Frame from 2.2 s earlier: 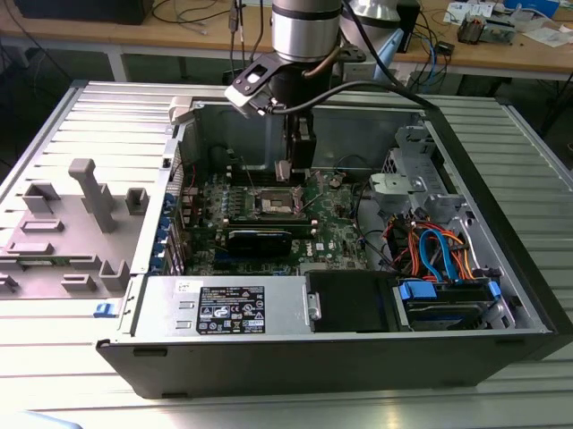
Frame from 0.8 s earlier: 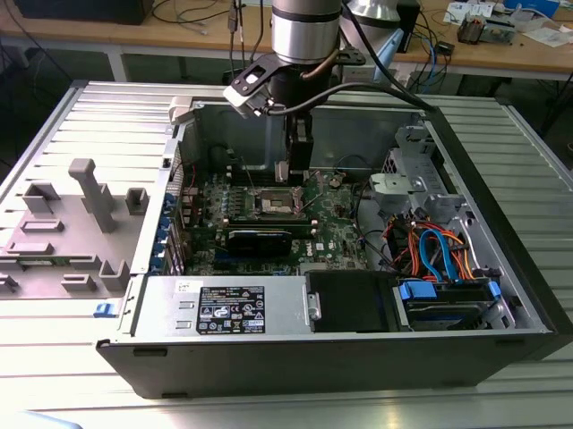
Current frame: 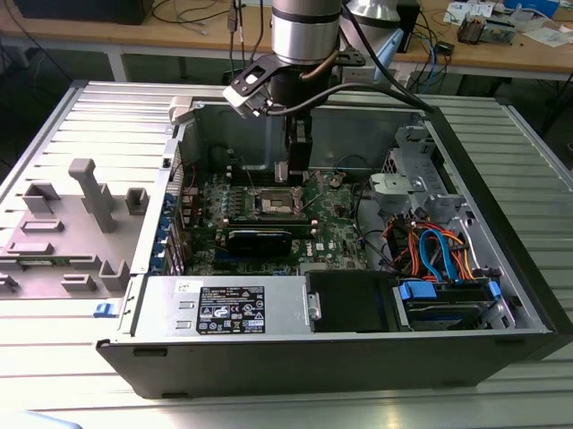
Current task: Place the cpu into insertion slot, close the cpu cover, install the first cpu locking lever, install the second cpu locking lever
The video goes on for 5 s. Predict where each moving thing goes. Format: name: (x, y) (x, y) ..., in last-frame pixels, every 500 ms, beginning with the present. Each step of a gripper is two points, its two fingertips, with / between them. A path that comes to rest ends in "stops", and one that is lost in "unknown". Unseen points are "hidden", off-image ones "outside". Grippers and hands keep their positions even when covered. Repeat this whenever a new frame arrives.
silver CPU chip: (287, 172) (287, 172) (287, 173) (287, 174) (287, 174) (287, 177) (286, 179) (286, 181) (285, 182) stops
gripper: (294, 185)/(293, 167) (294, 185)/(293, 167) (294, 186)/(293, 168) (293, 186)/(293, 168) (294, 187)/(292, 169) (293, 190)/(291, 172) (293, 190)/(291, 172) (293, 192)/(290, 174) (289, 193)/(287, 175) stops

